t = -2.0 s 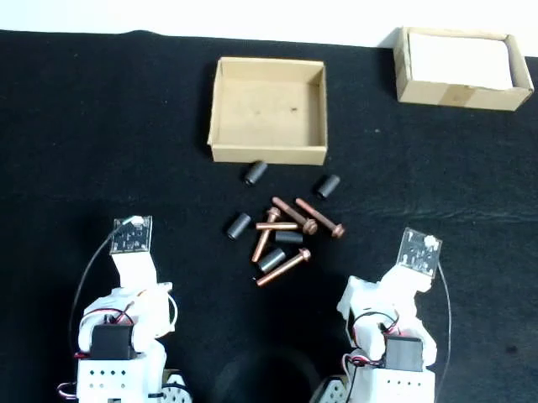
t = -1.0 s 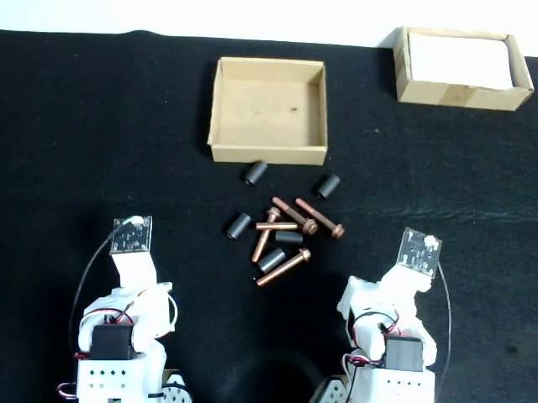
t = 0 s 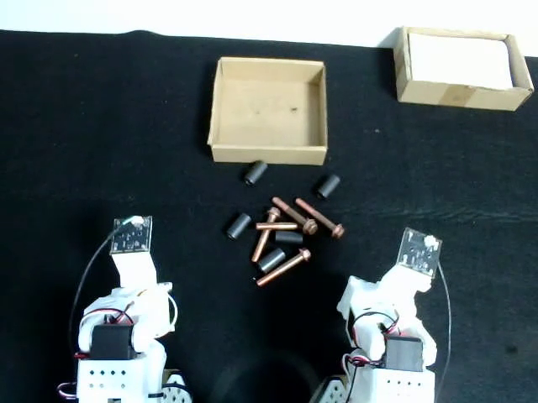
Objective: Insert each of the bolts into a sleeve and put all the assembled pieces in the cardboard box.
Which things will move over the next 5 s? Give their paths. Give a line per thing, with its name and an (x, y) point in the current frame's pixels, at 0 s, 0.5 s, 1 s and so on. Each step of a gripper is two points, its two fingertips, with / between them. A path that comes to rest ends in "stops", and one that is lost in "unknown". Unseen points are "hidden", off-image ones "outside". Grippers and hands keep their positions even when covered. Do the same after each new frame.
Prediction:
left gripper: (145, 304)/(151, 304) (147, 304)/(154, 304) (150, 304)/(156, 305) (149, 284)/(155, 285) (142, 234)/(148, 234) (135, 233)/(142, 234) (150, 240)/(162, 235) (161, 247)/(183, 235) (169, 253)/(202, 236) (174, 257)/(214, 237) (174, 256)/(209, 238)
right gripper: (363, 304)/(371, 306) (363, 304)/(371, 306) (363, 304)/(371, 306) (363, 304)/(371, 306) (363, 304)/(371, 306) (363, 304)/(371, 306) (352, 277)/(363, 281) (338, 241)/(354, 246) (324, 204)/(345, 210) (317, 182)/(339, 189) (325, 177)/(341, 183)

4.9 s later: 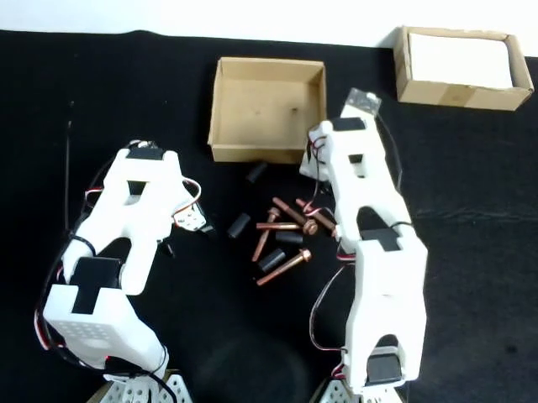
copper bolt: (320, 218) (320, 218) (320, 218) (320, 218) (320, 218) (320, 218) hidden hidden hidden hidden (308, 156)
left gripper: (174, 257)/(214, 237) (174, 255)/(193, 245) (200, 223)/(210, 229) (245, 185)/(253, 206) (295, 203)/(291, 222) (316, 210)/(309, 223) (316, 211)/(310, 219) (303, 188)/(303, 194) (278, 156)/(287, 161) (282, 158)/(296, 165) (301, 151)/(317, 159)
right gripper: (319, 183)/(335, 190) (348, 152)/(363, 158) outside outside outside outside (513, 323)/(525, 332) (461, 274)/(476, 280) (391, 220)/(409, 222) (351, 205)/(370, 205) (326, 198)/(347, 197)

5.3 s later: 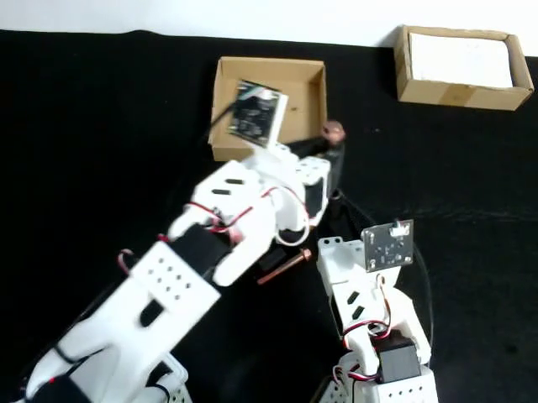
black sleeve: (335, 201) (339, 203) (340, 204) (339, 208) (353, 190) (347, 137) (322, 81) hidden hidden hidden hidden
copper bolt: (333, 144) (337, 144) (338, 164) (337, 199) (352, 185) (348, 131) (324, 74) hidden hidden hidden hidden
left gripper: (326, 139)/(342, 148) (330, 140)/(347, 147) (332, 161)/(348, 169) (329, 196)/(347, 207) (247, 208)/(262, 215) (157, 212)/(171, 210) (116, 214)/(129, 205) (117, 218)/(130, 209) stops
right gripper: (325, 201)/(346, 199) (329, 202)/(350, 201) (330, 203)/(351, 201) (330, 206)/(351, 205) (342, 188)/(364, 187) (337, 137)/(357, 134) (297, 104)/(310, 97) (266, 139)/(275, 129) (251, 151)/(268, 148) (242, 165)/(267, 175) (244, 172)/(266, 181)

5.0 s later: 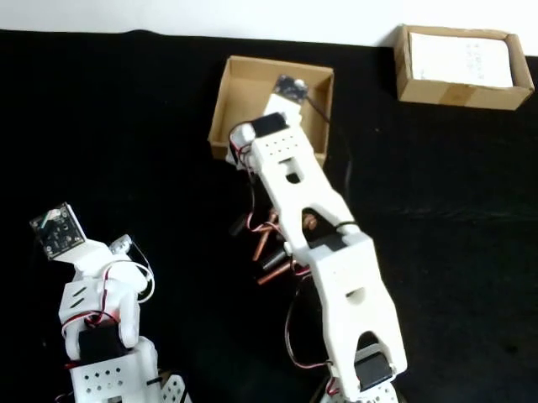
black sleeve: hidden hidden hidden (500, 27) (511, 112) (503, 223) hidden hidden hidden hidden (535, 238)
left gripper: (117, 219)/(130, 210) (117, 219)/(130, 210) (120, 233)/(132, 226) (122, 246)/(134, 241) (144, 240)/(157, 242) (202, 209)/(215, 222) (261, 192)/(266, 212) (293, 202)/(288, 226) (292, 204)/(288, 220) (291, 201)/(289, 210) (290, 187)/(294, 194)
right gripper: (244, 172)/(266, 181) (250, 172)/(263, 179) (349, 110)/(366, 114) (448, 48)/(470, 49) (499, 108)/(523, 110) (509, 236)/(524, 243) (536, 262)/(536, 279) outside outside outside (533, 229)/(536, 246)

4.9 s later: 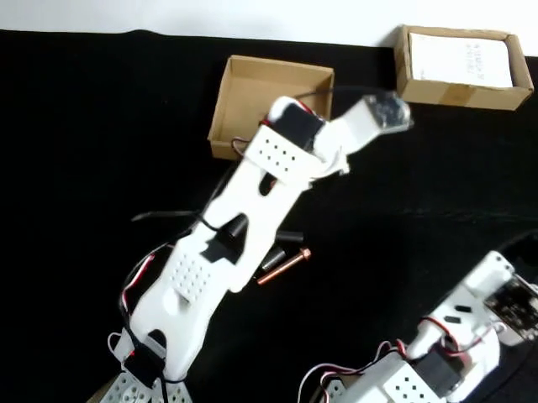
black sleeve: hidden (534, 239) (532, 241) (531, 241) (527, 239) (515, 230) (514, 230) (514, 229) (514, 229) (514, 229) (506, 225)
copper bolt: (291, 189) hidden hidden (274, 207) (271, 205) (273, 206) (273, 205) (272, 201) (272, 201) (270, 200) (265, 196)
copper bolt: hidden hidden hidden (259, 226) (258, 226) (258, 226) (257, 226) (255, 226) (255, 226) (255, 226) (243, 227)
black sleeve: (239, 225) (239, 225) (239, 225) (239, 225) hidden hidden hidden (239, 225) (239, 225) (239, 225) (227, 222)
left gripper: (292, 185)/(295, 192) (284, 191)/(291, 203) (277, 196)/(287, 214) (268, 198)/(281, 214) (264, 195)/(278, 207) (259, 195)/(277, 209) (263, 203)/(284, 214) (265, 207)/(282, 216) (261, 203)/(280, 211) (256, 195)/(276, 203) (259, 194)/(270, 199)
right gripper: (535, 232)/(536, 249) (528, 228)/(536, 245) (524, 230)/(536, 246) (524, 230)/(536, 247) (520, 228)/(536, 245) (507, 220)/(526, 235) (506, 220)/(525, 235) (506, 219)/(525, 234) (506, 219)/(525, 234) (506, 219)/(525, 234) (497, 215)/(517, 230)

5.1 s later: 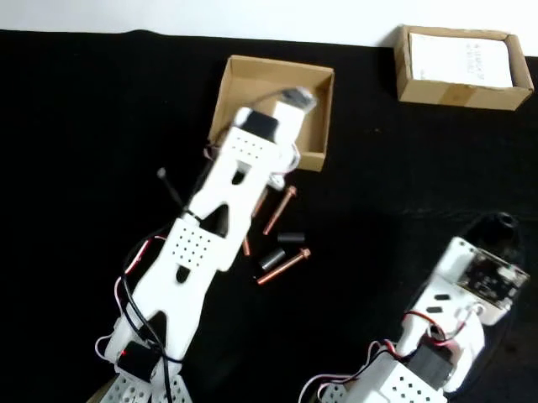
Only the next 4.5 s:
black sleeve: (504, 224) (427, 228) (367, 225) (343, 214) (320, 202) (321, 202) (321, 202) (321, 202) (318, 203) hidden
copper bolt: (264, 195) (243, 125) (205, 156) (257, 146) (309, 137) (320, 142) (325, 147) (320, 152) (317, 162) (315, 180)
left gripper: (260, 194)/(269, 198) (238, 123)/(248, 125) (196, 153)/(209, 155) (250, 145)/(264, 149) (304, 138)/(319, 143) (315, 143)/(329, 148) (320, 147)/(335, 152) (315, 152)/(330, 157) (311, 161)/(325, 166) (309, 179)/(324, 184)
right gripper: (494, 214)/(515, 228) (417, 221)/(438, 228) (357, 223)/(378, 222) (333, 211)/(354, 209) (310, 200)/(331, 196) (311, 200)/(332, 196) (311, 200)/(332, 196) (311, 200)/(332, 196) (308, 201)/(329, 197) (307, 202)/(328, 199)

